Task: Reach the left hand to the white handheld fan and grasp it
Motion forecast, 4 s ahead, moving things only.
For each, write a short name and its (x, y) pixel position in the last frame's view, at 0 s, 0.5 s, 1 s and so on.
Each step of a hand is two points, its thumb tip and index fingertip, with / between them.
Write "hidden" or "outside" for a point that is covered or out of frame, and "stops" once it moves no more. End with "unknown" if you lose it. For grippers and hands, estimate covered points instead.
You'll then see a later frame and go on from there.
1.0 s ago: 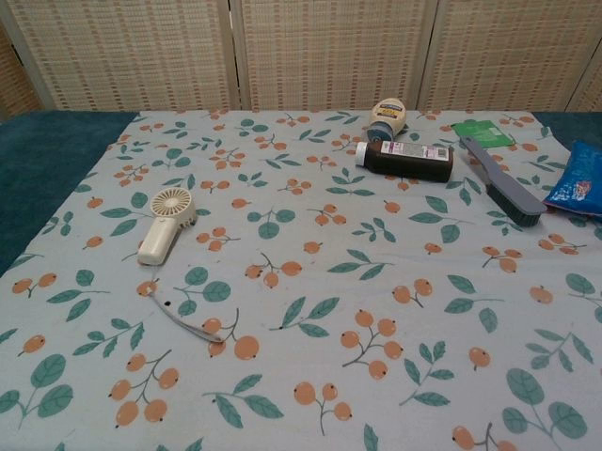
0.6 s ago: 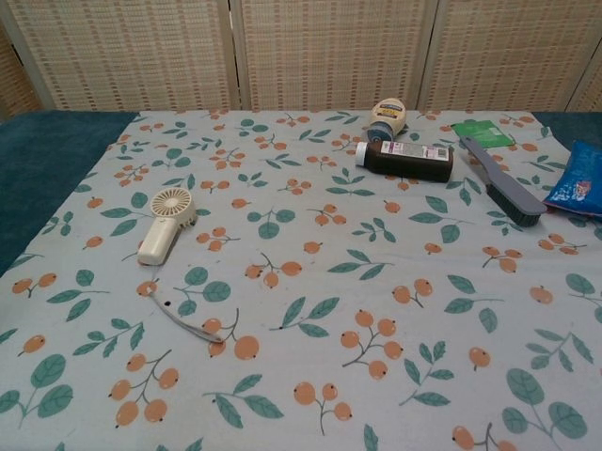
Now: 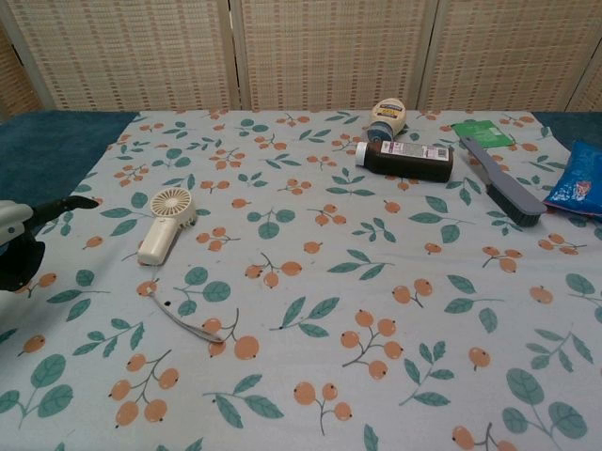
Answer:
left robot hand: (39, 247)/(98, 204) (89, 247)/(140, 210) (110, 249)/(158, 213) (114, 255)/(163, 216) (113, 259)/(162, 219) (114, 261)/(165, 221) (113, 261)/(163, 222) (97, 237)/(151, 193) (78, 201)/(134, 150)

